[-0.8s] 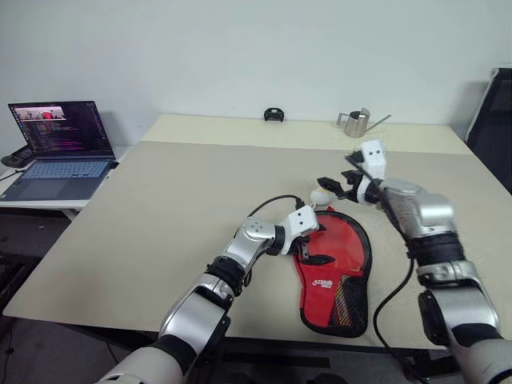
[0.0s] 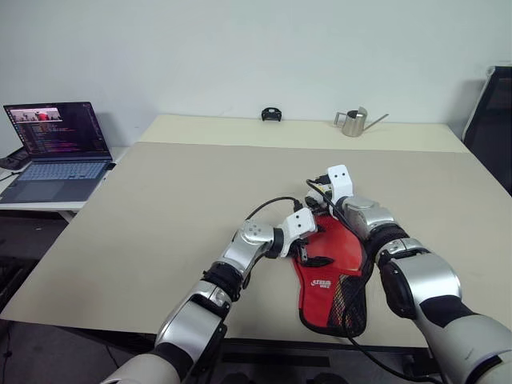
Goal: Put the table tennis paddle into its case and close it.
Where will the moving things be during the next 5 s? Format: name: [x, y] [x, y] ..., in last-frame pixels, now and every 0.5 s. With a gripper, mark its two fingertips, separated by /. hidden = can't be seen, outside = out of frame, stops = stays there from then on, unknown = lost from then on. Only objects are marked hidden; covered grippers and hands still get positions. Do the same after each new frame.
white plush zipper charm: [318, 197] [315, 196] [330, 186] [370, 202] [402, 232] [403, 288] [403, 342] [388, 353] [368, 370] [357, 365] [346, 359]
red and black paddle case: [333, 270] [333, 270] [333, 270] [335, 272] [338, 273] [340, 274] [342, 276] [342, 277] [342, 278] [338, 276] [334, 274]
left gripper: [326, 230]/[334, 261] [325, 230]/[334, 261] [326, 230]/[336, 261] [330, 231]/[339, 262] [332, 232]/[342, 263] [333, 233]/[343, 265] [335, 235]/[345, 267] [335, 236]/[345, 268] [335, 237]/[345, 268] [306, 223]/[318, 253] [277, 209]/[290, 237]
right gripper: [318, 192]/[306, 200] [315, 191]/[306, 200] [329, 182]/[322, 188] [372, 197]/[364, 205] [407, 227]/[399, 237] [414, 282]/[407, 293] [412, 330]/[410, 348] [389, 336]/[391, 366] [366, 339]/[374, 382] [365, 284]/[362, 321] [363, 229]/[350, 258]

